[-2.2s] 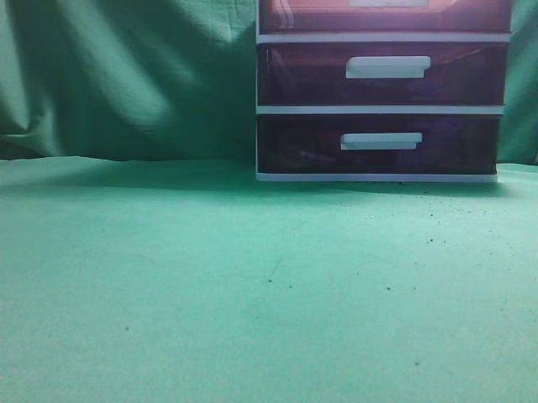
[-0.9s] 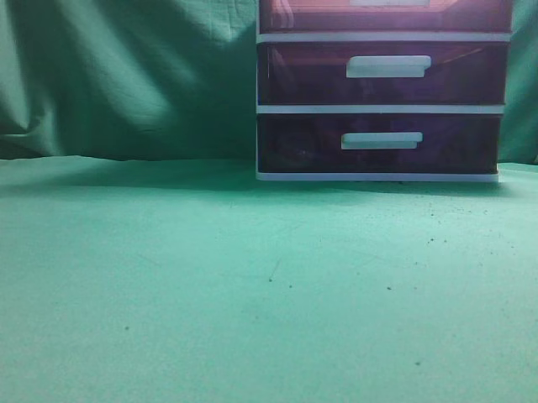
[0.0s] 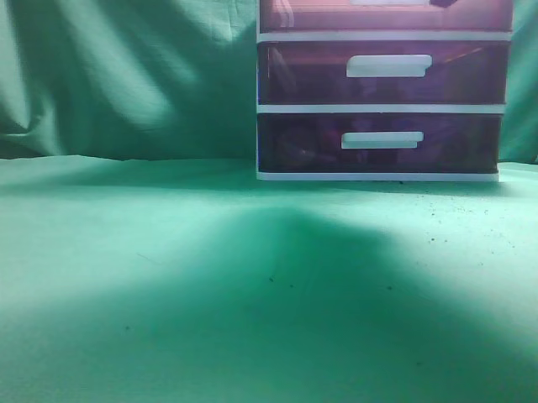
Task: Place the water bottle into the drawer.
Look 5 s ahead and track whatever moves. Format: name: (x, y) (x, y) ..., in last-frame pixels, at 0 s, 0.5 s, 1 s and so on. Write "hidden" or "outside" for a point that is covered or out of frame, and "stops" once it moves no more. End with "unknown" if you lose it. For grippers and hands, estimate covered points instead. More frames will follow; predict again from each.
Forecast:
translucent purple drawer: (384, 13) (384, 13) (384, 13) (387, 11) (390, 10) stops

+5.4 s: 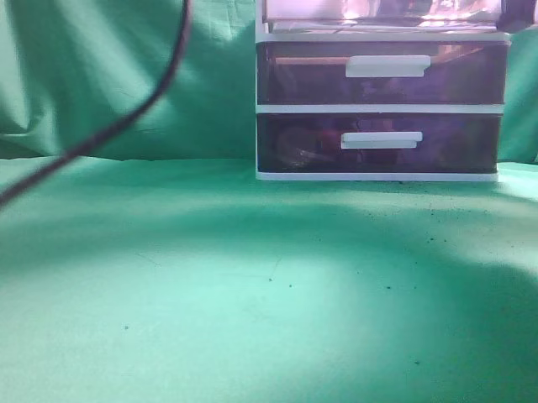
translucent purple drawer: (393, 8) (392, 12) (389, 13) (385, 14) stops
clear water bottle: (409, 8) (386, 10) (381, 12) (377, 14) stops

